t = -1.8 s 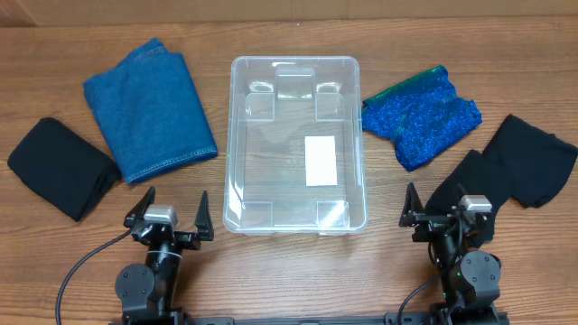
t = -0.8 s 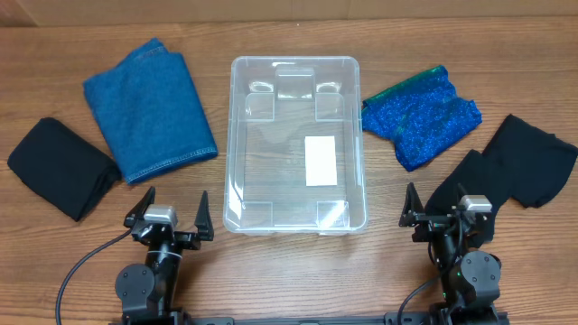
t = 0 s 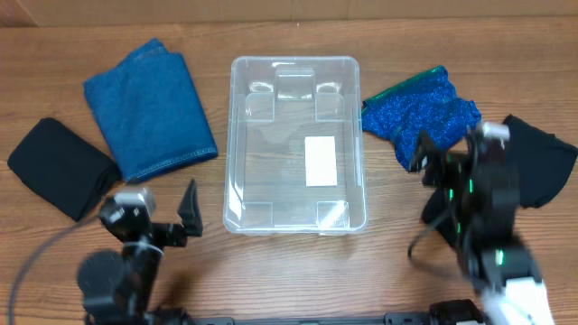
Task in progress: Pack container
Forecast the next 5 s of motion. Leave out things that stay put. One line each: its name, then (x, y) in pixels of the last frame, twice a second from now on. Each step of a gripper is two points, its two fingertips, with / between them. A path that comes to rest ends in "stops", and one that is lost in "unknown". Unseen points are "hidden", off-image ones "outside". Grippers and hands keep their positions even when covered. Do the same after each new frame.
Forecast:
blue sequined cloth: (422, 116) (422, 116) (417, 116) (426, 72) (320, 93) (293, 127) (294, 134) stops
folded black cloth: (468, 199) (468, 199) (468, 199) (468, 199) (468, 199) (468, 199) (468, 199) (468, 199) (453, 196) (364, 120) (304, 175)
left gripper: (129, 181)/(193, 180) (110, 149)/(179, 149) (107, 143)/(176, 143) (104, 148)/(170, 148) (102, 151)/(165, 150) stops
right gripper: (422, 132)/(473, 129) (444, 115)/(470, 136) (439, 124)/(447, 135) (441, 73)/(445, 82) (332, 93)/(336, 100) (302, 103)/(309, 127) (466, 93)/(488, 116) (495, 170)/(513, 207) (478, 203)/(483, 217) (390, 137)/(392, 145) (289, 165)/(295, 173)

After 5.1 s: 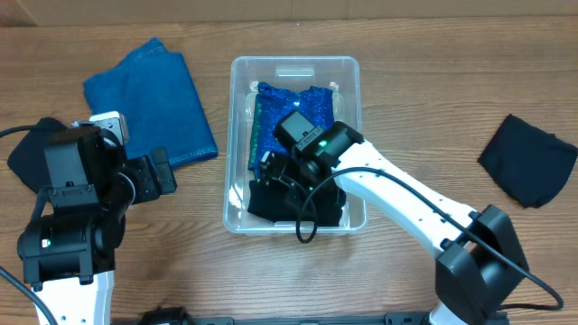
folded black cloth: (528, 161) (528, 161) (528, 161) (515, 152) (424, 153) (311, 171) (303, 189) stops
folded black cloth: (63, 168) (63, 168) (63, 168) (63, 168) (63, 168) (63, 168) (63, 168) (63, 168) (63, 168) (65, 165) (216, 104)
left gripper: (101, 151)/(163, 149) (101, 152)/(164, 151) (101, 151)/(164, 150) (101, 151)/(163, 149) (101, 151)/(164, 150) (101, 151)/(164, 150) (87, 153)/(146, 150) (55, 160)/(90, 162) (44, 175)/(52, 185) (46, 174)/(51, 181) (209, 123)/(211, 131)
right gripper: (269, 177)/(275, 184) (427, 97)/(459, 105) (513, 136)/(531, 157) (535, 159)/(539, 174) (433, 143)/(436, 150) (295, 133)/(303, 141) (348, 136)/(373, 144) (422, 119)/(462, 126) (421, 123)/(462, 129) stops

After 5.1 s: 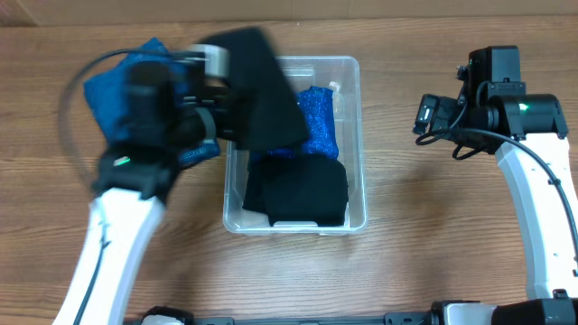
folded black cloth: (254, 88) (300, 121) (279, 116) (277, 120) stops
folded blue jeans: (151, 111) (151, 111) (151, 111) (151, 111) (151, 111) (151, 111) (152, 106) (155, 67) (318, 144) (307, 151) (301, 156)
left gripper: (250, 110)/(251, 119) (286, 122)/(285, 131) (257, 119)/(257, 127) (255, 130)/(262, 137) (253, 140)/(266, 146) (103, 95)/(117, 116) (129, 110)/(131, 117) (145, 65)/(145, 74) (322, 131)/(319, 138) (302, 135)/(298, 145) (276, 119)/(288, 135)

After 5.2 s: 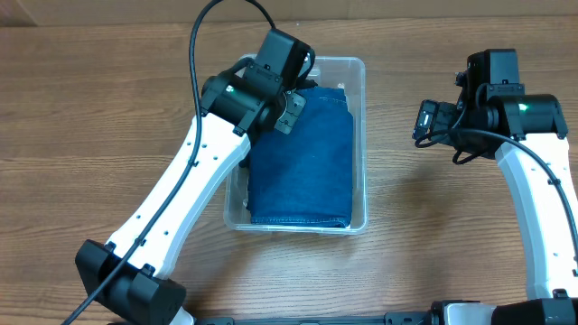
left gripper: (264, 107)/(287, 126) (285, 144)/(293, 152) (185, 58)/(235, 77) (95, 88)/(155, 83) (100, 155)/(162, 150) (105, 222)/(169, 218) (105, 222)/(169, 218) (105, 222)/(169, 218) (114, 202)/(176, 200) (136, 191)/(192, 188) (147, 191)/(200, 190)
right gripper: (418, 131)/(459, 136) (418, 131)/(459, 136) (411, 121)/(454, 126) (410, 132)/(461, 135) (422, 172)/(477, 173) (434, 213)/(494, 210) (419, 176)/(473, 170) (403, 184)/(452, 179) stops

